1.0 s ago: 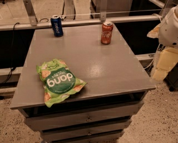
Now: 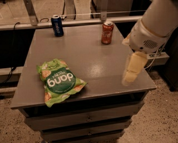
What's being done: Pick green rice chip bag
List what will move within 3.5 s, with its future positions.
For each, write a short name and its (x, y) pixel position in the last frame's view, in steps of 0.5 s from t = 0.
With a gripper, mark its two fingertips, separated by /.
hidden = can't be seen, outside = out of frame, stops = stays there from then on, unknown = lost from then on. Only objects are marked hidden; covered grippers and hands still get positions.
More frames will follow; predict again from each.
green rice chip bag: (60, 82) (60, 82) (60, 82) (59, 83) (57, 87) (56, 79) (60, 67) (63, 57)
robot gripper: (126, 84)/(123, 42) (91, 88)/(95, 53) (66, 92)/(75, 59) (55, 92)/(66, 66) (50, 90)/(60, 73) (53, 82)/(58, 73) (58, 69)/(61, 63) (62, 58)/(65, 53)

